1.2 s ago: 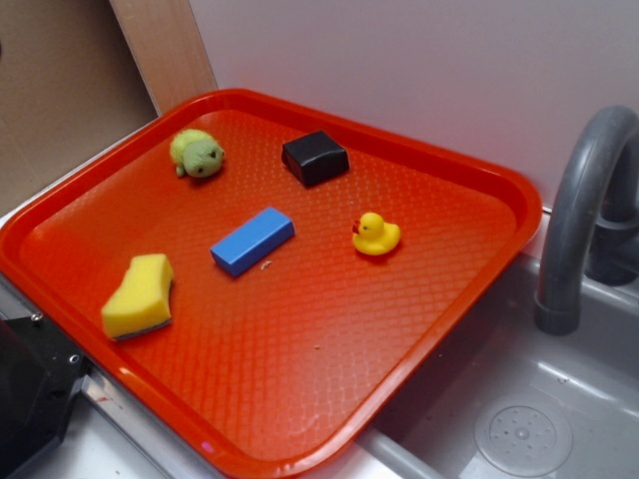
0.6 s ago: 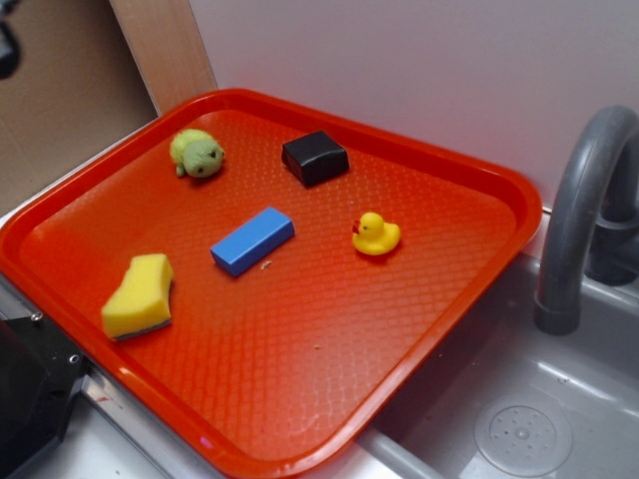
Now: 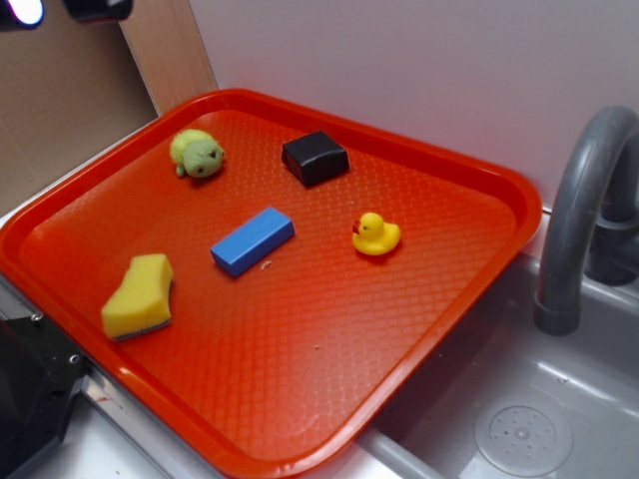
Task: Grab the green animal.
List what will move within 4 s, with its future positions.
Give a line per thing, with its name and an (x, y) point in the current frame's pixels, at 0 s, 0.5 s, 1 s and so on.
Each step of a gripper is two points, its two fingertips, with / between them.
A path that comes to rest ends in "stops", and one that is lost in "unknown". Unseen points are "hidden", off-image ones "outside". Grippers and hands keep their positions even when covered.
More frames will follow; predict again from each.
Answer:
green plush turtle: (197, 154) (197, 154) (197, 154) (197, 154) (197, 154) (197, 154) (201, 151) (211, 144) (214, 141)
black robot gripper: (28, 18)/(80, 11) (52, 15)/(118, 2) (73, 33)/(138, 23) (117, 77)/(174, 70) (157, 107)/(211, 101) (167, 127)/(221, 125) (186, 148)/(235, 148) (196, 149)/(237, 151) (197, 151)/(234, 155)

